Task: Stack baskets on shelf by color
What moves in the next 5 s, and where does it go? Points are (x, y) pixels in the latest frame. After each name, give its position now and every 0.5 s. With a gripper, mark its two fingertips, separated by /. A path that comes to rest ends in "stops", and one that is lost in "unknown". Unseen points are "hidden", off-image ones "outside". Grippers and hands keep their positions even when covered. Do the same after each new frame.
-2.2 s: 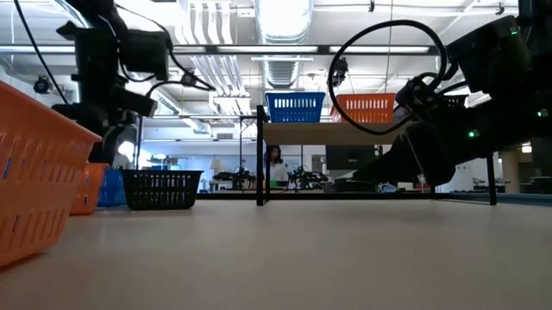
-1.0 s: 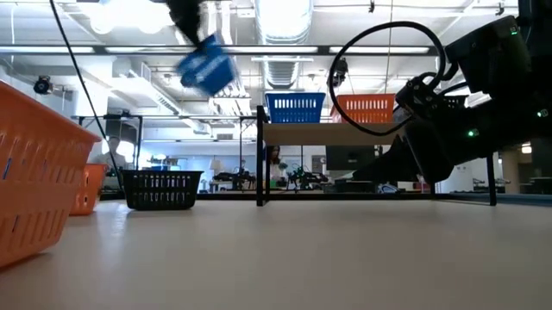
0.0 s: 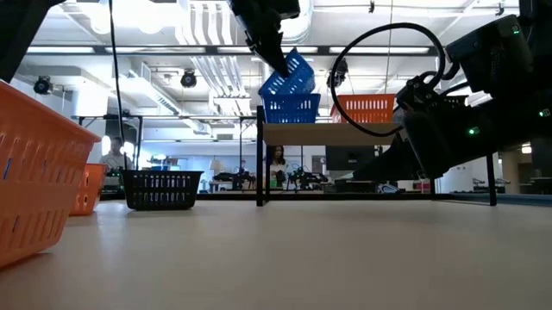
blue plastic basket: (288, 78) (292, 105) (292, 105) (292, 105) (292, 105) (292, 105) hidden hidden hidden hidden hidden
black plastic basket: (161, 189) (161, 189) (161, 189) (161, 189) (172, 187) (182, 184) (272, 176) (362, 168) (419, 155) (429, 137) (438, 118)
robot's left gripper: (287, 75)/(287, 75) (287, 65)/(288, 65) (212, 89)/(211, 87) (165, 142)/(162, 140) (169, 176)/(161, 175) (170, 183)/(169, 183) (264, 141)/(264, 141) (385, 152)/(385, 152) (378, 149)/(378, 149) (379, 148)/(379, 148) (364, 144)/(362, 145)
robot's right gripper: (356, 175)/(357, 175) (356, 175)/(357, 175) (390, 164)/(390, 163) (391, 120)/(391, 121) (372, 105)/(372, 106) (377, 60)/(377, 61) (424, 75)/(420, 79) (450, 86)/(435, 101) (532, 126)/(503, 120) (467, 140)/(445, 135) (460, 153)/(459, 153)

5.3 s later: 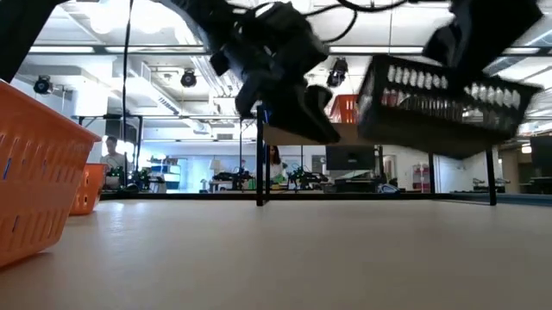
black plastic basket: (443, 107) (431, 96) (419, 84) (412, 80) (415, 77) (421, 82) (433, 93) (435, 101) (434, 106) stops
robot's left gripper: (334, 141)/(325, 144) (335, 77)/(332, 80) (351, 91)/(350, 94) (344, 102)/(342, 106) (344, 102)/(342, 105) (343, 104)/(341, 107) (342, 101)/(340, 104) stops
robot's right gripper: (453, 87)/(453, 87) outside (398, 51)/(398, 51) (384, 77)/(384, 77) (390, 71)/(390, 71) (393, 74)/(393, 74) (408, 86)/(409, 86) (405, 86)/(413, 86) (390, 65)/(397, 67) (427, 63)/(429, 66) (438, 68)/(441, 72)

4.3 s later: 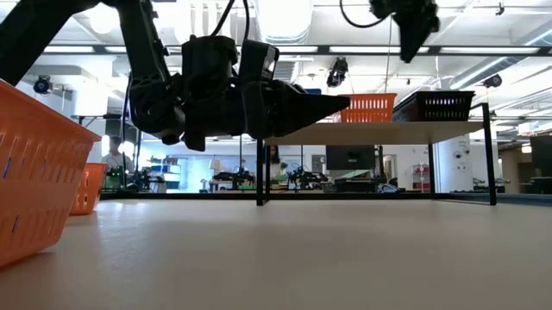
orange plastic basket: (30, 172) (30, 172) (30, 172) (30, 172) (30, 172) (30, 172) (83, 148) (307, 30) (361, 41) (362, 70) (360, 69)
robot's left gripper: (341, 102)/(339, 103) (341, 102)/(339, 104) (328, 110)/(325, 110) (219, 104)/(204, 110) outside outside outside outside (351, 7)/(351, 7) (354, 66)/(354, 66) (347, 63)/(347, 63)
robot's right gripper: (404, 59)/(407, 61) (454, 76)/(455, 78) (418, 68)/(420, 75) (391, 79)/(392, 87) (389, 23)/(388, 41) outside outside outside (457, 95)/(456, 109) outside outside

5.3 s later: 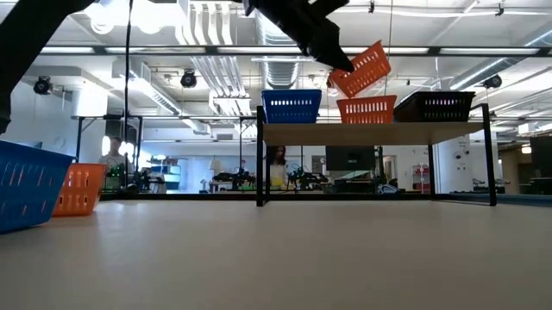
orange plastic basket: (360, 70) (359, 75) (359, 80) (359, 84) (359, 83) (360, 84) (364, 86) (365, 91) (361, 100) stops
robot's left gripper: (350, 68)/(350, 68) (351, 65)/(352, 65) (351, 74)/(351, 76) (353, 78)/(353, 78) (351, 83)/(351, 83) (355, 86)/(355, 86) (356, 85)/(356, 85) (356, 85)/(355, 86) (332, 47)/(329, 52) (266, 42)/(262, 42) (211, 14)/(203, 8)

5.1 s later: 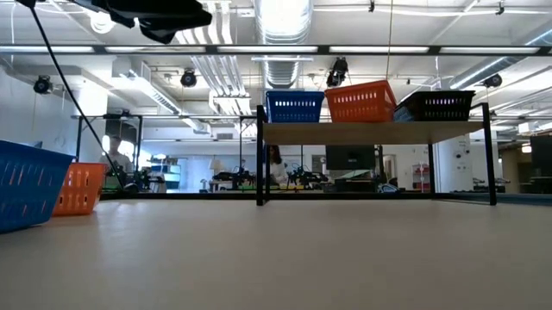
robot's left gripper: (208, 15)/(199, 7) (209, 37)/(200, 30) (221, 56)/(213, 50) (221, 63)/(213, 57) (221, 67)/(213, 62) stops
robot's right gripper: outside (298, 16)/(304, 23) (333, 59)/(338, 63) (349, 90)/(352, 90) (353, 88)/(354, 88) (353, 89)/(354, 89) (363, 89)/(363, 89) (367, 90)/(367, 90) (367, 88)/(364, 87) (382, 30)/(381, 33) outside

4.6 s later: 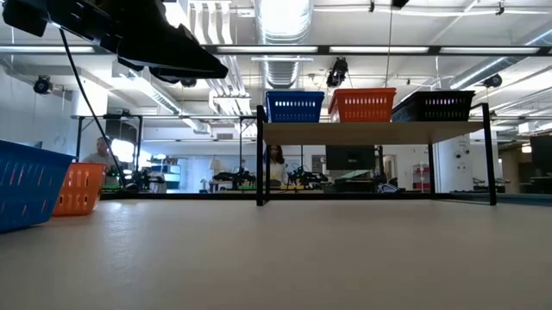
black plastic basket: hidden hidden hidden hidden (513, 143) (410, 15) (421, 47) (429, 74) (430, 79) (432, 87) (433, 92)
robot's left gripper: (220, 68)/(212, 63) (219, 69)/(211, 63) (218, 72)/(209, 67) (212, 79)/(204, 74) (215, 72)/(207, 66) (224, 48)/(217, 40) (248, 24)/(247, 19) (259, 24)/(262, 21) (258, 27)/(260, 25) (257, 23)/(259, 20) (257, 24)/(259, 20)
robot's right gripper: (399, 5)/(397, 10) outside outside outside outside outside (438, 39)/(437, 39) (447, 66)/(447, 66) (443, 68)/(443, 68) (450, 79)/(450, 79) (448, 77)/(443, 75)

